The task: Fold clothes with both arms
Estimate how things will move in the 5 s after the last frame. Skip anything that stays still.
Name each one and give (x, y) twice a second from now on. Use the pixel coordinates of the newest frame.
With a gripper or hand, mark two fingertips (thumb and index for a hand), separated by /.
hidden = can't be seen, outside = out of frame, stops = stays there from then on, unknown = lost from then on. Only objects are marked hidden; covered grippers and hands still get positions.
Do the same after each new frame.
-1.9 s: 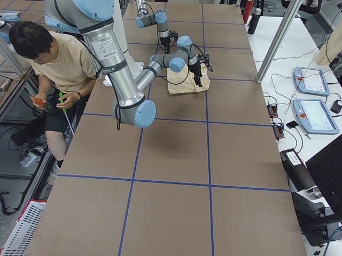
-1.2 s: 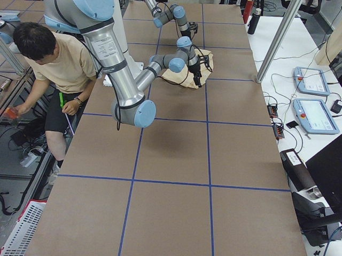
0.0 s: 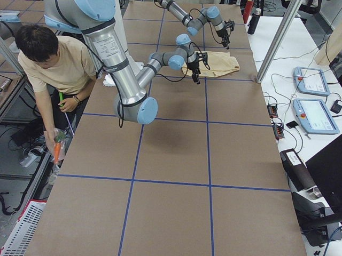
pale yellow shirt: (210, 64) (210, 64) (210, 64) (210, 64) (210, 64) (208, 66) (204, 70) (200, 74) (198, 75) (197, 76) (195, 77)
green-handled grabber tool: (66, 115) (66, 115) (66, 115) (64, 118) (63, 122) (53, 125) (30, 130) (8, 134) (7, 137) (7, 141) (7, 144)
hand on the left: (56, 143)/(54, 153) (65, 136)/(63, 142) (73, 128)/(71, 132) (69, 118)/(66, 122) (65, 108)/(61, 111) (54, 106)/(51, 109) (33, 119)/(34, 120) (12, 132)/(16, 132) (12, 133)/(14, 133) (14, 134)/(12, 134) (16, 134)/(11, 135)
hand on the right: (60, 102)/(60, 109) (61, 104)/(60, 110) (62, 105)/(61, 111) (60, 107)/(60, 112) (57, 108)/(59, 114) (57, 111)/(59, 116) (59, 114)/(61, 119) (61, 118)/(63, 122) stops
robot's left gripper: (229, 45)/(228, 50) (221, 38)/(219, 44) stops
robot's right gripper: (199, 75)/(199, 84) (201, 69)/(198, 77) (197, 71)/(196, 76) (196, 73)/(194, 76) (195, 74)/(193, 77) (194, 75)/(194, 76) (193, 77)/(193, 77) (184, 87)/(184, 87) (180, 89)/(179, 89) (177, 89)/(177, 89) (183, 82)/(182, 88)

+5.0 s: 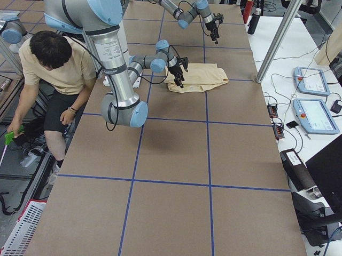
green-handled grabber tool: (7, 144) (5, 143) (7, 144) (8, 144) (7, 145) (8, 145) (15, 143) (24, 138) (38, 120) (49, 112) (53, 119)
yellow lemon: hidden hidden hidden hidden hidden hidden hidden hidden (43, 151) (57, 148) (64, 131)
hand on the left: (16, 134)/(11, 135) (11, 143)/(6, 142) (14, 139)/(9, 139) (17, 136)/(11, 136) (16, 138)/(10, 137) (16, 137)/(11, 137) (28, 122)/(27, 123) (39, 106)/(42, 108) (45, 89)/(49, 91) (45, 79)/(50, 82) (45, 86)/(51, 89)
hand on the right: (61, 118)/(63, 123) (61, 118)/(63, 124) (61, 118)/(63, 123) (61, 118)/(63, 123) (61, 119)/(63, 124) (61, 119)/(63, 124) (61, 119)/(63, 123) (62, 122)/(63, 126) (64, 138)/(64, 143) (66, 144)/(65, 150) (62, 129)/(60, 136)
robot's right gripper: (183, 81)/(183, 87) (189, 74)/(188, 81) (188, 78)/(187, 84) (189, 79)/(189, 85) (192, 83)/(193, 87) (192, 90)/(194, 95) (192, 78)/(193, 84) (193, 73)/(193, 78) (192, 78)/(192, 82) (191, 80)/(191, 84) (190, 83)/(191, 86)

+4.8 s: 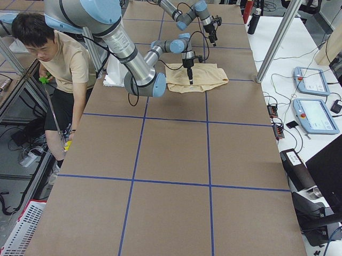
green-handled grabber tool: (53, 110) (53, 128) (52, 143) (53, 143) (53, 143) (53, 143) (54, 143) (55, 142) (57, 140) (61, 132) (65, 123)
yellow lemon: (69, 146) (59, 116) (48, 90) (37, 90) (29, 90) (34, 91) (39, 92) (44, 95) (48, 98) (52, 99) (55, 99)
hand on the left: (42, 76)/(48, 79) (48, 96)/(53, 99) (53, 114)/(58, 117) (53, 114)/(59, 117) (53, 114)/(59, 117) (54, 114)/(59, 118) (54, 114)/(59, 118) (55, 114)/(60, 118) (55, 114)/(61, 118) (55, 109)/(60, 113) (55, 104)/(59, 107)
hand on the right: (67, 143)/(66, 150) (58, 115)/(55, 121) (49, 89)/(44, 95) (37, 88)/(34, 94) (29, 87)/(27, 94) (33, 87)/(31, 95) (37, 88)/(36, 96) (42, 91)/(41, 99) (46, 94)/(46, 102) (50, 95)/(49, 103) (54, 96)/(52, 104)
robot's right gripper: (191, 82)/(191, 85) (190, 85)/(192, 87) (188, 94)/(190, 97) (189, 84)/(191, 88) (198, 72)/(200, 78) (208, 75)/(210, 81) (209, 81)/(211, 87) (209, 82)/(211, 88) (208, 85)/(210, 90) (210, 94)/(213, 98) (210, 93)/(213, 98)

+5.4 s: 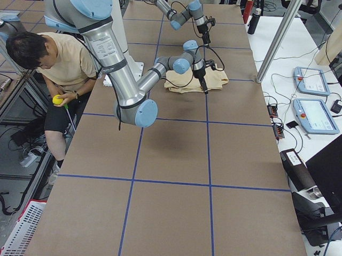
green-handled grabber tool: (69, 115) (70, 113) (71, 112) (72, 110) (72, 110) (72, 110) (72, 109) (70, 105) (68, 102) stops
yellow lemon: (58, 100) (58, 100) (58, 100) (58, 100) (58, 98) (57, 96) (56, 94) (51, 92) (48, 92) (53, 99) (57, 107)
hand on the left: (55, 99)/(59, 102) (54, 100)/(58, 102) (53, 101)/(58, 102) (52, 102)/(58, 101) (52, 101)/(57, 99) (51, 99)/(56, 96) (49, 99)/(55, 96) (46, 102)/(52, 101) (44, 105)/(50, 107) (47, 108)/(52, 110) (50, 111)/(55, 114)
hand on the right: (58, 97)/(55, 105) (58, 97)/(55, 105) (59, 97)/(55, 104) (59, 97)/(55, 104) (59, 96)/(55, 104) (59, 95)/(55, 104) (60, 96)/(56, 105) (64, 103)/(60, 110) (68, 109)/(64, 114) stops
robot's left gripper: (209, 44)/(208, 49) (186, 52)/(184, 54) (173, 58)/(172, 61) (171, 61)/(170, 64) (168, 64)/(168, 66) (167, 64)/(166, 67) stops
robot's right gripper: (204, 87)/(206, 94) (192, 82)/(193, 91) (182, 78)/(182, 88) (180, 78)/(180, 88) (180, 78)/(180, 88) (179, 78)/(180, 88) (179, 78)/(180, 87) (176, 78)/(177, 87) (172, 79)/(169, 88) (173, 83)/(170, 90) (175, 84)/(173, 90)

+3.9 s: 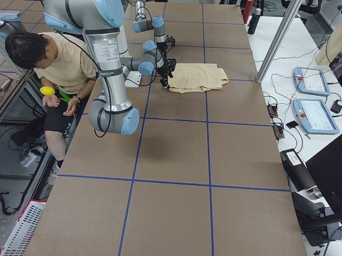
pale yellow shirt: (195, 77) (195, 77) (195, 77) (195, 77) (195, 77) (195, 77) (195, 77) (192, 77) (185, 77) (178, 76) (176, 79)
yellow lemon: (48, 91) (52, 98) (57, 106) (59, 109) (57, 104) (54, 103) (56, 106) (59, 109) (61, 108) stops
hand on the left: (44, 105)/(49, 106) (47, 107)/(52, 110) (49, 110)/(55, 113) (51, 112)/(56, 115) (49, 112)/(55, 112) (50, 112)/(55, 113) (50, 112)/(56, 114) (51, 111)/(58, 114) (53, 111)/(59, 113) stops
robot's left gripper: (166, 65)/(166, 65) (166, 65)/(166, 65) (166, 65)/(166, 66) (166, 65)/(166, 66) (166, 66)/(166, 66) (166, 66)/(166, 66) (166, 65)/(166, 66) (166, 65)/(166, 66) (165, 63)/(165, 63) (159, 50)/(159, 50) (159, 50)/(159, 50)
robot's right gripper: (172, 79)/(169, 88) (173, 83)/(170, 90) (174, 84)/(172, 90) (175, 86)/(174, 91) (175, 87)/(174, 92) (175, 87)/(174, 92) (175, 87)/(174, 91) (175, 88)/(175, 88) (174, 81)/(174, 82) (154, 67)/(154, 67) (158, 72)/(158, 72)

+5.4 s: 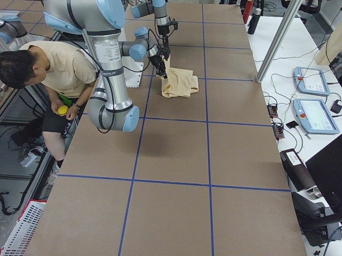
yellow lemon: (63, 110) (57, 107) (51, 104) (47, 103) (50, 107) (53, 111) (54, 111) (54, 112) (54, 113) (55, 113) (57, 113)
hand on the left: (56, 113)/(60, 115) (51, 112)/(56, 114) (47, 112)/(52, 112) (44, 112)/(49, 112) (45, 113)/(51, 115) (47, 114)/(52, 117) (47, 115)/(53, 118) stops
hand on the right: (68, 114)/(66, 118) (68, 115)/(67, 118) (67, 115)/(67, 119) (67, 118)/(67, 122) (66, 128)/(67, 132) (65, 136)/(68, 141) (72, 139)/(74, 144) (74, 142)/(76, 147) (74, 142)/(76, 147) (70, 135)/(72, 141) (65, 123)/(66, 131)
robot's left gripper: (168, 53)/(168, 53) (180, 55)/(180, 55) (187, 60)/(187, 60) (192, 63)/(192, 63) (198, 52)/(197, 56) (200, 44)/(197, 49) (200, 43)/(197, 49) stops
robot's right gripper: (166, 78)/(166, 78) (176, 80)/(176, 81) (183, 83)/(183, 83) (189, 85)/(189, 87) (192, 77)/(191, 85) (182, 74)/(182, 82) (178, 81)/(178, 85) (183, 81)/(182, 85) (202, 85)/(202, 88) (213, 79)/(214, 85) (212, 78)/(213, 86)

